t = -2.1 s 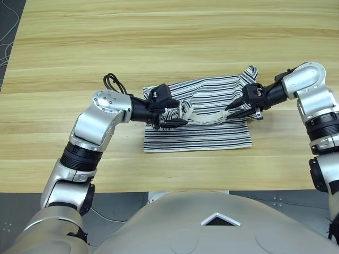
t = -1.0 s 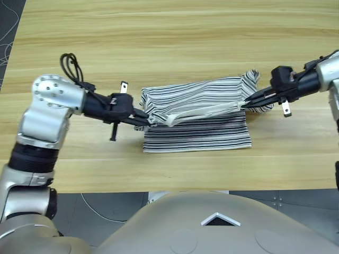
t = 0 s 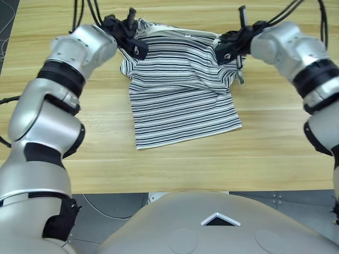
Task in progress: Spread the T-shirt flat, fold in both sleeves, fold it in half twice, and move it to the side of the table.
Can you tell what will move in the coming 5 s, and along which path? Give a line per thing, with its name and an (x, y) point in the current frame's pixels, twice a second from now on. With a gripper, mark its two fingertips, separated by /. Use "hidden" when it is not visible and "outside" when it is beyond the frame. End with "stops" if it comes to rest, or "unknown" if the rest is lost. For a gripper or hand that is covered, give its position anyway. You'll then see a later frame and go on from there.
black and white striped T-shirt: (183, 85) (180, 81) (181, 85) (185, 99) (190, 114) (190, 120) stops
left gripper: (140, 25)/(139, 29) (133, 20)/(133, 24) (136, 28)/(136, 34) (156, 55)/(153, 64) (175, 83)/(170, 95) (162, 46)/(161, 68) (119, 96)/(127, 93) (127, 96)/(131, 85) (132, 98)/(131, 86) (136, 97)/(133, 85) (151, 98)/(149, 81)
right gripper: (218, 38)/(218, 42) (210, 25)/(212, 30) (206, 31)/(209, 38) (207, 65)/(210, 77) (209, 99)/(211, 116) (229, 53)/(226, 74) (231, 53)/(228, 74) (229, 56)/(226, 77) (229, 56)/(226, 78) (229, 58)/(226, 79) (222, 64)/(220, 84)

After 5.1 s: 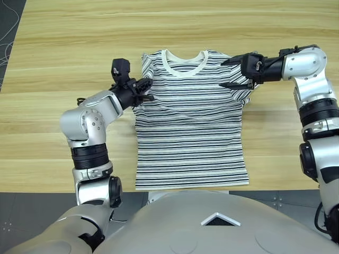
left gripper: (154, 98)/(153, 80) (165, 98)/(169, 81) (101, 42)/(118, 33) (86, 41)/(101, 31) (87, 43)/(103, 33) (88, 43)/(105, 34) (89, 41)/(106, 32) (91, 40)/(108, 31) (93, 40)/(110, 31) (95, 40)/(111, 31) (96, 40)/(113, 31)
right gripper: (220, 65)/(219, 85) (220, 66)/(218, 86) (273, 38)/(262, 49) (249, 73)/(239, 80) (249, 77)/(241, 85) (248, 81)/(243, 86) (242, 79)/(239, 83) (227, 77)/(224, 81) (213, 80)/(211, 85) (203, 84)/(202, 91) (194, 88)/(193, 97)

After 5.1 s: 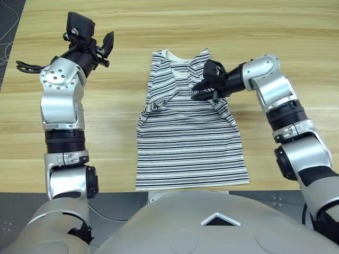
left gripper: (96, 40)/(113, 31) (99, 40)/(115, 31) (99, 39)/(116, 31) (99, 39)/(116, 31) (100, 40)/(117, 31) (102, 40)/(119, 32) (127, 91)/(129, 94) (142, 149)/(133, 156) (149, 171)/(141, 177) (156, 169)/(147, 177) (157, 169)/(150, 174)
right gripper: (192, 89)/(191, 98) (247, 61)/(243, 69) (225, 78)/(222, 87) (226, 86)/(225, 96) (225, 93)/(225, 103) (217, 96)/(218, 106) (240, 110)/(243, 120) (254, 138)/(259, 146) (246, 156)/(252, 161) (242, 162)/(247, 167) (237, 166)/(241, 169)

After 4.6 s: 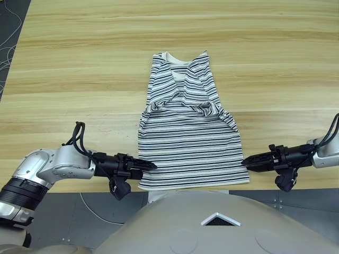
black and white striped T-shirt: (189, 127) (189, 127) (188, 124) (191, 125) (197, 130) (196, 121) (193, 116) (188, 110) stops
left gripper: (157, 167)/(148, 176) (157, 169)/(151, 174) (158, 161)/(154, 164) (160, 145)/(156, 148) (160, 139)/(156, 143) (161, 110)/(158, 115) (163, 90)/(161, 96) (159, 72)/(157, 78) (154, 62)/(155, 70) (150, 56)/(154, 66) (159, 45)/(165, 57)
right gripper: (241, 163)/(246, 168) (235, 166)/(240, 170) (229, 164)/(233, 167) (234, 160)/(239, 163) (242, 154)/(249, 157) (234, 134)/(238, 138) (233, 113)/(235, 118) (232, 102)/(233, 108) (235, 92)/(234, 101) (239, 81)/(234, 95) (232, 74)/(227, 91)

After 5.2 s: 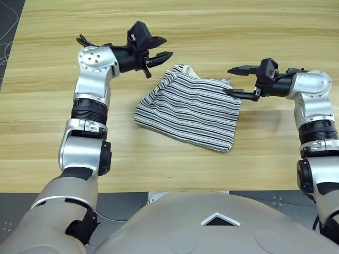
black and white striped T-shirt: (191, 109) (189, 106) (191, 106) (192, 106) (190, 105) (187, 103) (182, 106) (178, 109) (174, 112) stops
left gripper: (167, 40)/(173, 53) (156, 67)/(163, 77) (162, 47)/(169, 59) (166, 39)/(173, 51) (161, 67)/(167, 76) (147, 56)/(153, 66) (146, 56)/(151, 68) (146, 56)/(149, 70) (149, 54)/(151, 70) (167, 47)/(167, 60) (148, 63)/(150, 76)
right gripper: (227, 71)/(222, 91) (212, 88)/(210, 106) (214, 88)/(212, 106) (215, 88)/(214, 106) (215, 88)/(215, 106) (214, 90)/(214, 107) (212, 90)/(213, 108) (209, 91)/(211, 109) (208, 92)/(210, 110) (209, 92)/(209, 110) (213, 76)/(208, 94)

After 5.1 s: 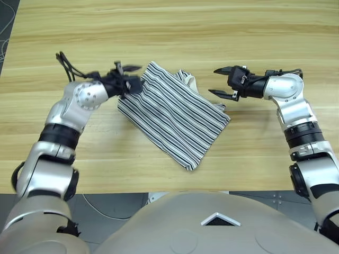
black and white striped T-shirt: (174, 114) (174, 114) (177, 112) (187, 105) (193, 102) stops
left gripper: (142, 67)/(145, 81) (137, 101)/(136, 114) (137, 106)/(136, 118) (152, 76)/(152, 87) (156, 63)/(156, 74) (140, 67)/(140, 80) (144, 89)/(140, 102) (156, 115)/(149, 123) (163, 116)/(157, 126) (169, 116)/(165, 129) (175, 116)/(169, 128)
right gripper: (213, 72)/(208, 90) (218, 64)/(212, 82) (218, 63)/(212, 81) (213, 69)/(208, 87) (212, 66)/(206, 85) (223, 69)/(218, 90) (238, 92)/(240, 114) (231, 108)/(239, 126) (220, 110)/(229, 126) (209, 111)/(219, 126) (201, 117)/(213, 128)

